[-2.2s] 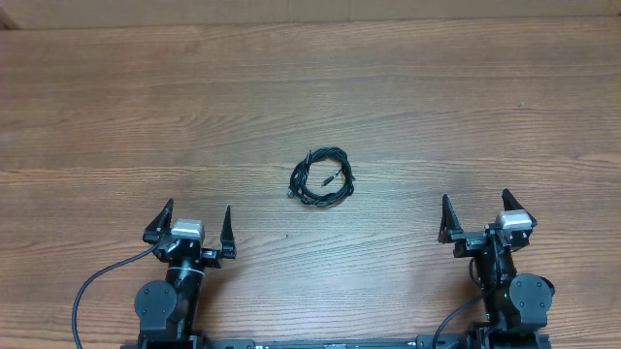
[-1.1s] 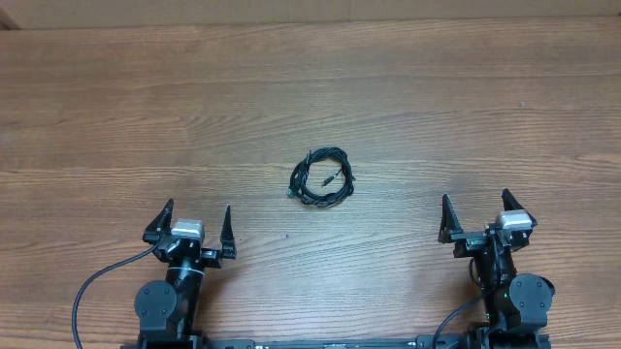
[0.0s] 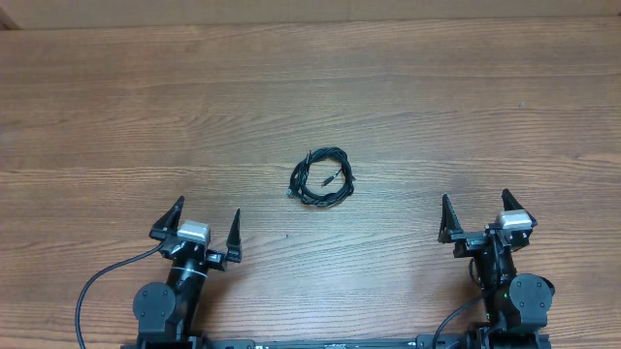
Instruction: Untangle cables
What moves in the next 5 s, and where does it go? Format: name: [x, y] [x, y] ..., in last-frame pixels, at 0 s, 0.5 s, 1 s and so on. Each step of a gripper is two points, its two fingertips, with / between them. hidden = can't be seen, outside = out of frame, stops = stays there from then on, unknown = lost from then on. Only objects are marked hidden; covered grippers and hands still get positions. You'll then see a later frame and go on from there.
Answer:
black cable bundle: [321, 177] [321, 177] [321, 177] [321, 177] [321, 177] [321, 177] [318, 177] [313, 178] [310, 181] stops
robot's left gripper: [185, 199]/[237, 210] [187, 199]/[239, 213] [185, 178]/[238, 193] [201, 132]/[249, 147] [274, 137]/[312, 153] [288, 158]/[310, 162] [297, 174]/[306, 175] [287, 179]/[297, 180] [288, 184]/[292, 185] [277, 173]/[295, 172] [277, 163]/[293, 162]
robot's right gripper: [447, 196]/[501, 191] [447, 196]/[501, 191] [447, 196]/[501, 191] [447, 196]/[501, 191] [447, 196]/[501, 191] [447, 196]/[501, 191] [447, 196]/[501, 191] [447, 196]/[501, 191] [447, 196]/[501, 191] [447, 196]/[500, 191] [422, 208]/[465, 196]

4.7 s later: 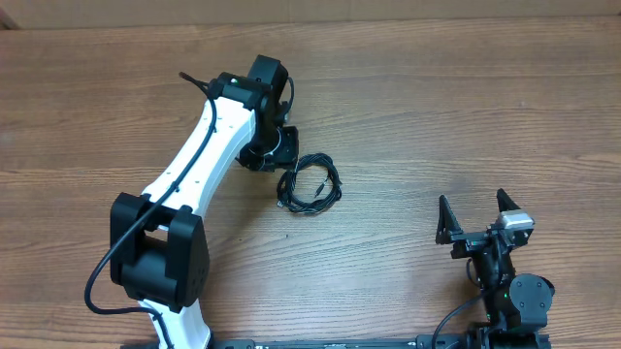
black cable bundle: [310, 183] [310, 183] [310, 183] [310, 183] [310, 183] [311, 183] [336, 165] [349, 163] [351, 154] [356, 147] [376, 147]
robot's left gripper: [276, 168]/[294, 167] [272, 160]/[286, 160] [269, 161]/[285, 161] [266, 176]/[279, 175] [274, 186]/[283, 184] [282, 191]/[283, 191] [311, 151]/[311, 151] [325, 155]/[325, 155] [338, 144]/[338, 144] [346, 127]/[347, 127] [343, 127]/[343, 127]
robot's right gripper: [444, 197]/[495, 191] [413, 213]/[452, 199] [399, 162]/[422, 169] [386, 169]/[403, 177] [387, 168]/[404, 176] [387, 168]/[404, 176] [375, 152]/[389, 159] [343, 164]/[360, 171] [333, 168]/[349, 176] [344, 158]/[346, 158] [393, 163]/[393, 163]

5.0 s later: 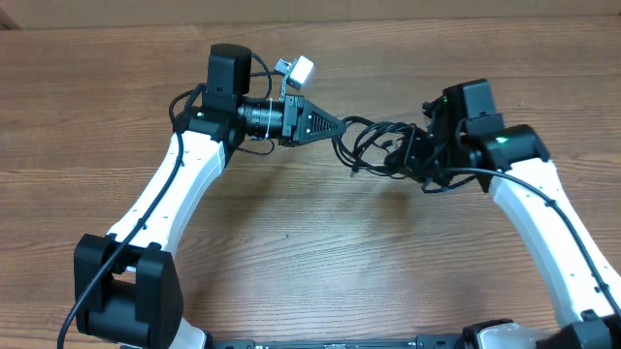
black cable bundle: [376, 147] [338, 159] [337, 160] [325, 151] [333, 149] [335, 161] [358, 161] [365, 179] [367, 189] [366, 190] [365, 180]
robot's left gripper: [343, 127]/[343, 127] [326, 145]/[326, 145] [328, 138]/[328, 138] [329, 138]/[329, 138] [325, 130]/[325, 130] [286, 168]/[286, 168] [285, 158]/[307, 157] [316, 149]/[336, 150] [341, 150]/[363, 156] [364, 161]/[378, 166] [365, 170]/[376, 172]
robot's right gripper: [393, 163]/[393, 163] [380, 141]/[393, 149] [343, 145]/[355, 153] [323, 141]/[331, 147] [328, 149]/[329, 149] [369, 144]/[369, 144] [385, 156]/[386, 156] [388, 162]/[388, 162] [387, 174]/[387, 174] [387, 174]/[387, 174] [381, 169]/[381, 169]

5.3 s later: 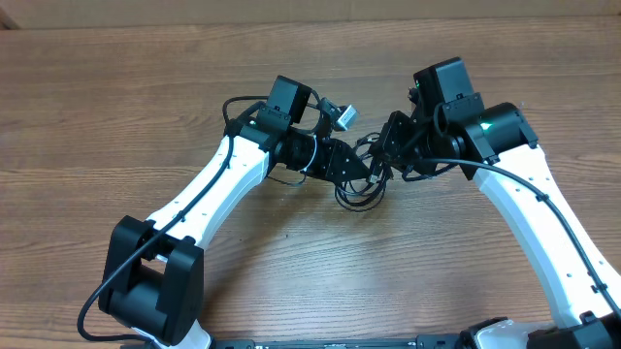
black cable bundle: [364, 174] [361, 162] [362, 156] [351, 164] [330, 145] [323, 129] [322, 130] [318, 134] [312, 136] [309, 130] [313, 129]
robot's left gripper: [364, 173]/[368, 173] [357, 168]/[357, 168] [358, 170]/[358, 171] [345, 179]/[345, 180] [333, 152]/[333, 152] [318, 137]/[318, 137] [320, 138]/[320, 138] [320, 138]/[320, 138] [320, 137]/[320, 137] [321, 125]/[321, 125] [322, 116]/[322, 116]
robot's right gripper: [374, 152]/[374, 152] [372, 132]/[372, 132] [377, 90]/[377, 90] [435, 75]/[443, 91] [415, 126]/[434, 139] [357, 131]/[371, 133] [342, 125]/[354, 125] [341, 126]/[346, 126] [330, 129]/[339, 130] [323, 131]/[330, 132] [328, 138]/[328, 138]

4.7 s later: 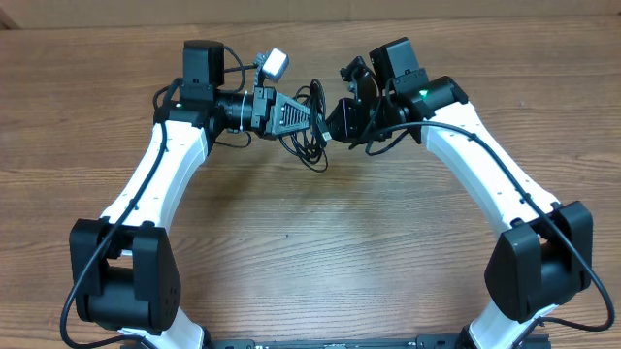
black cable bundle: [308, 127] [316, 131] [324, 148] [335, 167] [351, 185] [370, 198] [369, 197] [369, 196] [366, 188] [359, 168] [354, 149]
robot's left gripper: [321, 119]/[321, 119] [324, 114]/[324, 114] [323, 131]/[323, 131] [288, 177]/[313, 168] [258, 165]/[294, 154] [344, 170]/[373, 178] [342, 162]/[361, 173] [350, 164]/[359, 171] [346, 174]/[347, 174] [349, 140]/[349, 140] [349, 126]/[349, 126]
robot's right gripper: [324, 132]/[324, 132] [341, 145]/[341, 145] [357, 157]/[357, 157] [356, 155]/[356, 155] [355, 157]/[355, 157] [447, 132]/[459, 140] [459, 135]/[476, 146] [459, 135]/[476, 146] [448, 135]/[464, 144] [374, 138]/[386, 145] [360, 125]/[370, 134]

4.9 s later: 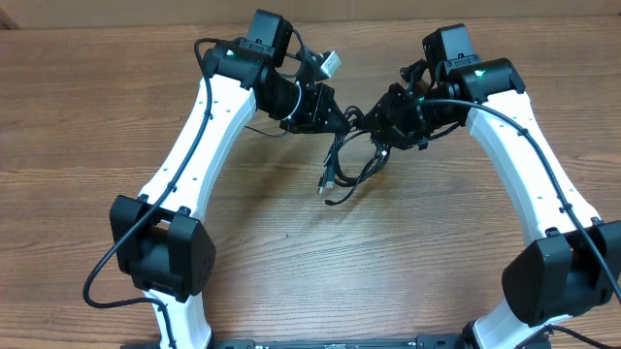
black cable bundle: [354, 152] [353, 134] [351, 118] [343, 138] [332, 147] [340, 139] [343, 131] [350, 128] [352, 127] [351, 135] [348, 148]
robot's left gripper: [349, 127]/[349, 127] [361, 116]/[361, 116] [358, 88]/[358, 87] [306, 118]/[307, 118] [331, 127]/[331, 127] [353, 118]/[354, 118] [354, 112]/[354, 112] [346, 106]/[346, 106] [298, 134]/[299, 134] [250, 137]/[250, 137] [303, 132]/[303, 132]
robot's right gripper: [361, 127]/[371, 135] [355, 115]/[365, 125] [360, 127]/[361, 127] [376, 140]/[376, 140] [369, 143]/[388, 151] [357, 122]/[373, 133] [348, 107]/[361, 118] [359, 115]/[359, 115] [387, 95]/[387, 95] [442, 124]/[442, 124] [406, 125]/[433, 138]

